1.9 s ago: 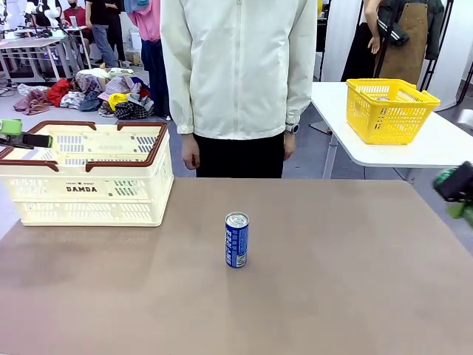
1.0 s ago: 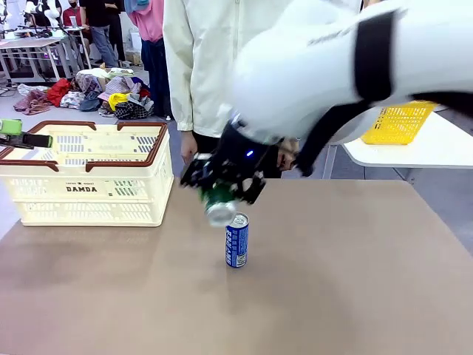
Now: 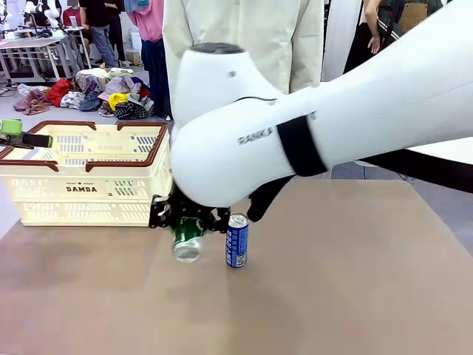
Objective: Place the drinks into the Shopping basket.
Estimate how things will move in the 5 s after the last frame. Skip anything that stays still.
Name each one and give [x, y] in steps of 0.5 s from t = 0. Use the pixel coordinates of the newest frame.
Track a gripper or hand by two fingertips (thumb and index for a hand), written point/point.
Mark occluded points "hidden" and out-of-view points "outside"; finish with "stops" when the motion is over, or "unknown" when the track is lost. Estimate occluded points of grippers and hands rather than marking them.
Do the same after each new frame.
green soda can: [189, 237] [166, 258] [174, 258] [175, 260] [176, 262] [178, 264] stops
hand on the left: outside outside outside outside [208, 160]/[202, 163] outside outside outside outside [193, 163]/[188, 167] [193, 166]/[188, 169]
hand on the right: outside outside [292, 171]/[297, 174] outside outside outside [281, 169]/[285, 173] [280, 170]/[283, 174] [278, 170]/[282, 174] stops
robot's right gripper: [197, 239]/[177, 237] [176, 263]/[158, 262] [182, 269]/[166, 268] [184, 270]/[168, 270] [189, 269]/[163, 268] [192, 265]/[155, 263] [191, 227]/[149, 230] [212, 169]/[157, 162] [344, 189]/[316, 154] [372, 213]/[355, 176] [390, 202]/[376, 162]

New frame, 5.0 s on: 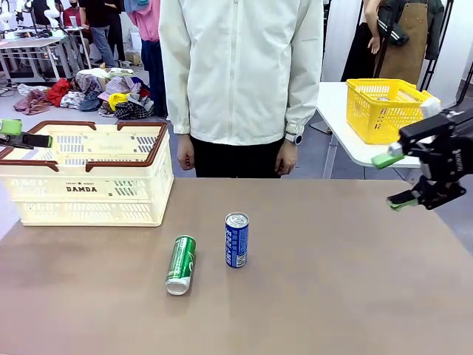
robot's left gripper: [21, 131]/[51, 142] [21, 131]/[51, 142] [47, 139]/[63, 148] [163, 214]/[148, 211] [179, 252]/[162, 243] [184, 255]/[165, 244] [194, 249]/[162, 243] [193, 254]/[158, 249] [193, 259]/[159, 255] [196, 266]/[163, 263] [194, 267]/[169, 264]
robot's right gripper: [390, 202]/[376, 162] [450, 187]/[463, 137] [442, 192]/[450, 144] stops

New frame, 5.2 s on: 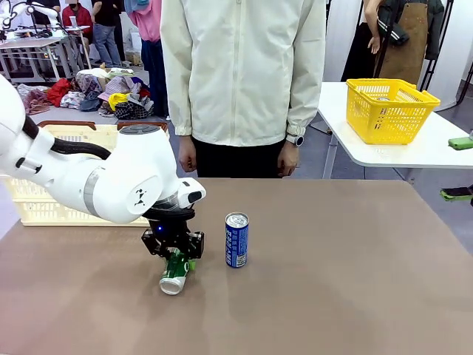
green soda can: [177, 266] [174, 263] [164, 244] [153, 222] [137, 185] [121, 148] [110, 122] [115, 139] [121, 156] [125, 171] [125, 180]
robot's left gripper: [192, 268]/[172, 265] [191, 270]/[171, 267] [176, 228]/[153, 224] [173, 223]/[149, 220] [169, 205]/[145, 203] [123, 131]/[100, 133] [125, 125]/[105, 124] [128, 127]/[108, 126] [139, 150]/[121, 150] [145, 177]/[129, 177] [144, 186]/[127, 187]

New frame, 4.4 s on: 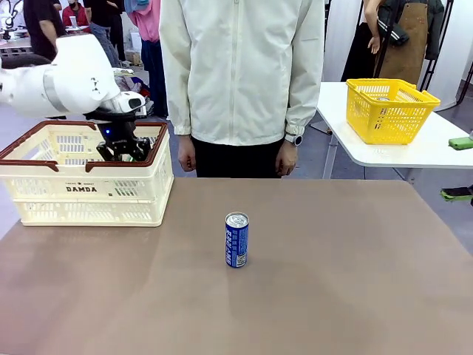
green soda can: [126, 169] [125, 179] [124, 188] [123, 195] [122, 199] [119, 204] [114, 210] [110, 213] stops
hand on the left: [194, 168]/[190, 171] [194, 168]/[190, 171] [194, 168]/[189, 171] [194, 168]/[189, 171] [194, 167]/[189, 170] [195, 166]/[191, 169] [196, 167]/[192, 170] [197, 168]/[192, 171] [197, 168]/[193, 171] [203, 172]/[199, 177] [241, 170]/[237, 177]
hand on the right: [276, 170]/[279, 175] [276, 170]/[279, 175] [276, 170]/[278, 175] [276, 170]/[278, 175] [276, 169]/[279, 174] [276, 169]/[279, 174] [277, 170]/[279, 174] [278, 170]/[280, 175] [279, 171]/[281, 175] [285, 163]/[288, 166] [364, 99]/[375, 98]
robot's left gripper: [144, 172]/[127, 173] [144, 184]/[127, 185] [144, 187]/[128, 189] [148, 183]/[123, 185] [148, 175]/[121, 178] [119, 127]/[89, 133] [34, 89]/[22, 121] outside outside stops

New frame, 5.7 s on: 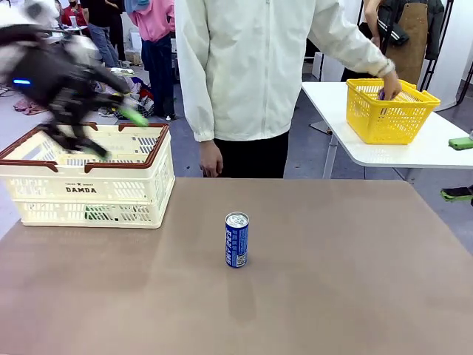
blue drink can: [384, 103] [384, 74] [351, 117] [310, 179] [286, 218] [289, 224] [291, 230] stops
hand on the left: [221, 172]/[215, 177] [203, 172]/[198, 175] [195, 168]/[190, 171] [190, 163]/[185, 166] [188, 161]/[184, 164] [193, 164]/[189, 167] [199, 166]/[194, 169] outside outside outside outside
hand on the right: [386, 99]/[393, 98] [375, 84]/[391, 82] [340, 124]/[360, 123] [299, 177]/[322, 179] [278, 202]/[300, 205] [287, 183]/[302, 186] [297, 165]/[304, 167] [297, 165]/[302, 167] [294, 169]/[298, 173] [285, 162]/[289, 165] [283, 162]/[286, 165]
robot's left gripper: [125, 120]/[96, 153] [202, 157]/[163, 174] [204, 164]/[167, 181] [213, 182]/[176, 197] [30, 113]/[12, 156] [0, 131]/outside [92, 132]/[70, 170] [207, 180]/[165, 197] [249, 221]/[208, 226] [259, 218]/[221, 220] [254, 226]/[217, 227]

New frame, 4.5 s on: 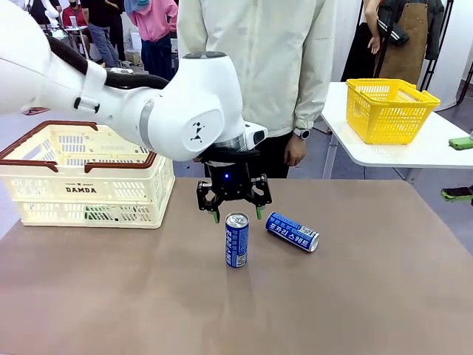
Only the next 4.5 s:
blue drink can: [236, 240] [236, 240] [236, 240] [236, 240] [234, 232] [230, 212] [226, 192] [220, 170] [210, 147] [124, 68]
hand on the right: [285, 162]/[289, 165] [283, 162]/[286, 165] [280, 162]/[283, 165] [278, 163]/[281, 166] [277, 164]/[280, 168] [277, 165]/[280, 169] [278, 166]/[281, 170] [278, 167]/[281, 171] stops
robot's left gripper: [259, 218]/[221, 220] [254, 226]/[217, 227] [256, 241]/[218, 240] [248, 242]/[223, 240] [247, 242]/[225, 241] [247, 231]/[224, 230] [238, 180]/[212, 179] [240, 183]/[214, 182] [235, 166]/[209, 164] [141, 61]/[116, 58]

